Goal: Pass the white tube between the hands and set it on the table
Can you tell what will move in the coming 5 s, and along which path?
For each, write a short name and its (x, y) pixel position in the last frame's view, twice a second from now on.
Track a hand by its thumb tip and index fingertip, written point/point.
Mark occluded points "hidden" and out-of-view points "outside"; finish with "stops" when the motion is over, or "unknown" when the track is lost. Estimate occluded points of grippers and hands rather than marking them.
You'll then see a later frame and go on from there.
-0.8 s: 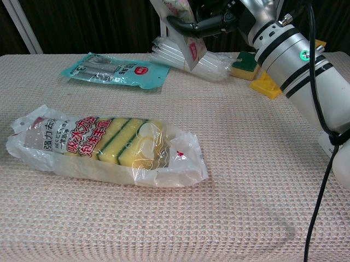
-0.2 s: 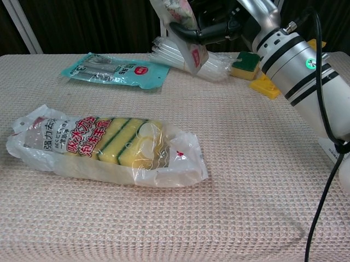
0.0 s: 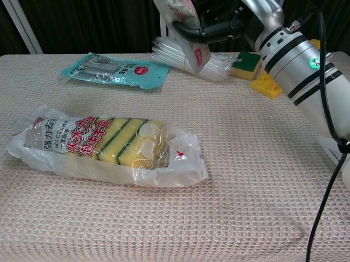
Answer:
white floral tube: (184, 22) (185, 23) (157, 27) (144, 31) (133, 36) (131, 37) (130, 38) (132, 44) (133, 48) (146, 51) (223, 55)
right robot hand: (173, 24)/(189, 2) (174, 25)/(191, 3) (148, 28)/(162, 7) (136, 33)/(148, 11) (127, 40)/(137, 16) (125, 43)/(135, 17) (123, 46)/(133, 19) (125, 51)/(135, 23) (124, 51)/(136, 25) (138, 55)/(149, 28) (219, 64)/(223, 34)

